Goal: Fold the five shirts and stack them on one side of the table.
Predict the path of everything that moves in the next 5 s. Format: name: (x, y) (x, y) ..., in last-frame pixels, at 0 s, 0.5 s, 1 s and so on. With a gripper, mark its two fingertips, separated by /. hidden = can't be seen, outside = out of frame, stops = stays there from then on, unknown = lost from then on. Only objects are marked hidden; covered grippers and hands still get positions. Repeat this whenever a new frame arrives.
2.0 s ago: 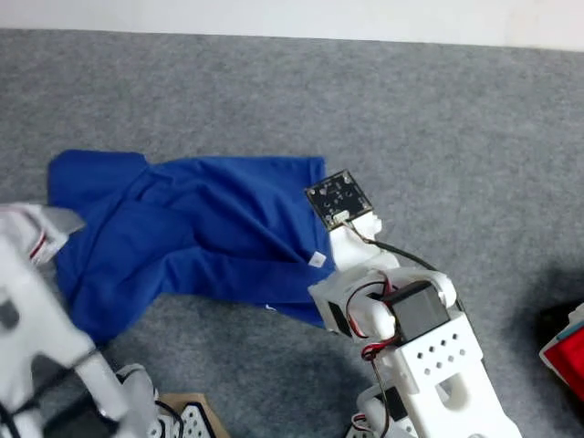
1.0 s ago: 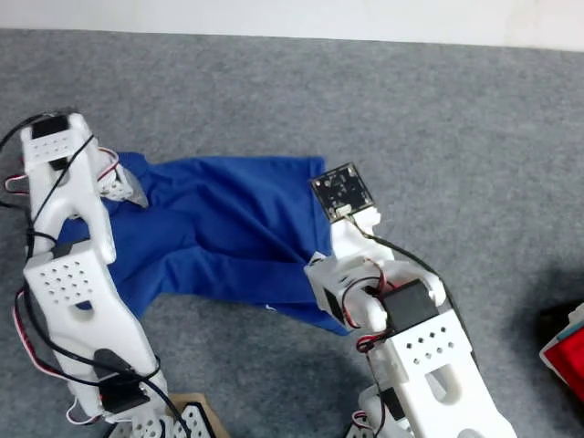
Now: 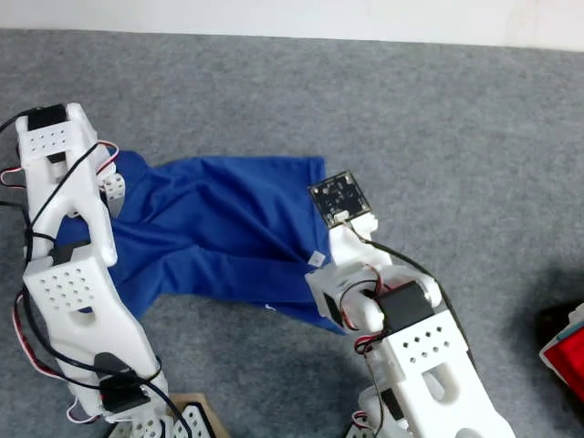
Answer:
blue T-shirt: (182, 234) (182, 230) (184, 232) (185, 235) (186, 237) (188, 237) (188, 237) (189, 237) (194, 229) (201, 200) (208, 161)
left gripper: (112, 219)/(99, 224) (91, 193)/(82, 196) (98, 206)/(89, 208) (105, 218)/(96, 221) (111, 230)/(102, 233) (113, 229)/(104, 232) (114, 230)/(105, 232) (115, 231)/(105, 233) (96, 187)/(86, 191) (59, 111)/(46, 116) (18, 35)/(2, 38)
right gripper: (334, 276)/(345, 273) (338, 272)/(349, 269) (345, 274)/(356, 272) (352, 277)/(363, 275) (360, 279)/(370, 278) (364, 278)/(375, 278) (365, 279)/(376, 279) (370, 278)/(381, 278) (392, 244)/(403, 244) (422, 185)/(434, 185) (449, 124)/(464, 124)

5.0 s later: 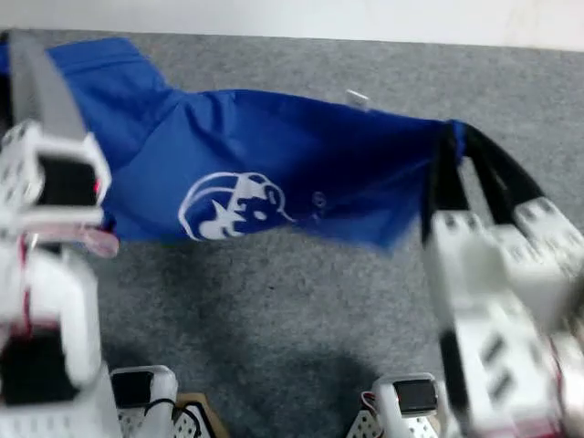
blue T-shirt: (208, 161) (221, 287) (218, 283) (230, 240) (239, 200) (253, 165) (268, 151) (272, 156) (270, 167) (265, 191) (260, 203)
left gripper: (18, 35)/(2, 38) (3, 162)/(0, 168) (0, 140)/(0, 145) (19, 62)/(9, 68) (46, 15)/(33, 17) (84, 0)/(72, 0) (128, 0)/(117, 0) (151, 0)/(140, 0) (144, 33)/(134, 36) (140, 101)/(131, 105) (134, 143)/(125, 146)
right gripper: (449, 124)/(464, 124) (473, 205)/(491, 205) (455, 181)/(472, 180) (421, 127)/(435, 126) (420, 85)/(433, 85) (430, 41)/(441, 41) (433, 22)/(444, 22) (435, 33)/(446, 33) (435, 58)/(446, 59) (426, 119)/(437, 121) (421, 166)/(432, 168)

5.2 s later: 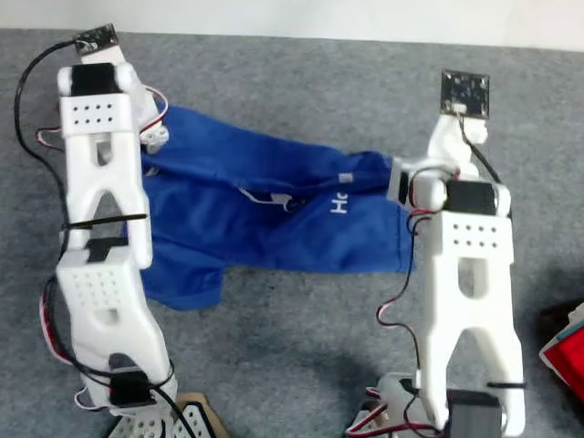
blue T-shirt: (258, 204) (259, 210) (257, 214) (257, 217) stops
left gripper: (131, 151)/(122, 153) (128, 199)/(119, 202) (115, 230)/(106, 234) (119, 261)/(110, 265) (149, 269)/(115, 281) (159, 258)/(101, 280) (150, 259)/(104, 276) (141, 278)/(122, 284) (150, 300)/(136, 302) (160, 289)/(139, 291) (200, 277)/(158, 275)
right gripper: (421, 179)/(432, 180) (417, 207)/(428, 208) (422, 218)/(433, 219) (422, 242)/(433, 243) (415, 255)/(436, 258) (386, 257)/(417, 257) (362, 272)/(388, 271) (358, 278)/(381, 276) stops

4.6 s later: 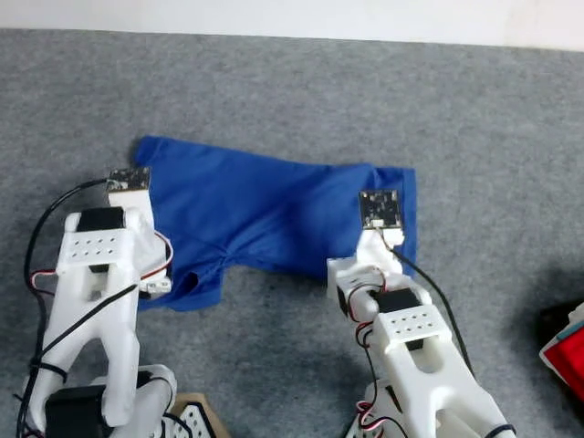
left gripper: (162, 285)/(140, 287) (210, 276)/(162, 272) (210, 281)/(166, 277) (193, 275)/(170, 273) (177, 232)/(167, 231) (179, 209)/(169, 208) (189, 212)/(179, 210) (234, 217)/(180, 210) (208, 252)/(162, 249) (184, 263)/(164, 260) (185, 264)/(164, 256)

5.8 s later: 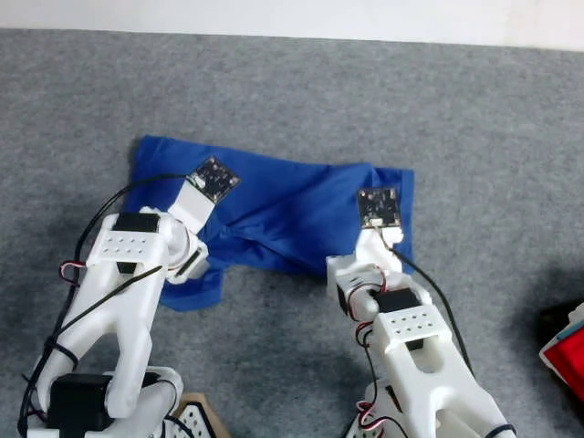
left gripper: (186, 266)/(164, 248) (172, 254)/(155, 240) (158, 242)/(145, 232) (144, 230)/(135, 224) (137, 218)/(127, 215) (151, 243)/(142, 239) (161, 262)/(152, 257) (163, 267)/(154, 262) (167, 267)/(157, 262) (160, 249)/(151, 244) (153, 230)/(144, 225)

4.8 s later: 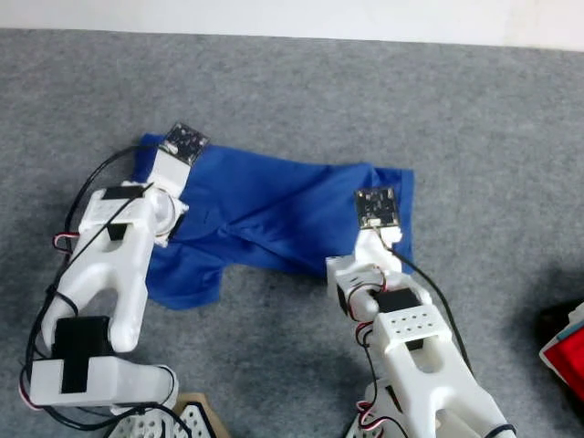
left gripper: (156, 238)/(147, 234) (148, 217)/(139, 213) (121, 217)/(112, 214) (105, 228)/(95, 225) (136, 295)/(111, 291) (168, 308)/(122, 304) (180, 298)/(135, 297) (170, 281)/(145, 282) (168, 260)/(152, 259) (186, 231)/(152, 228) (203, 202)/(153, 198)

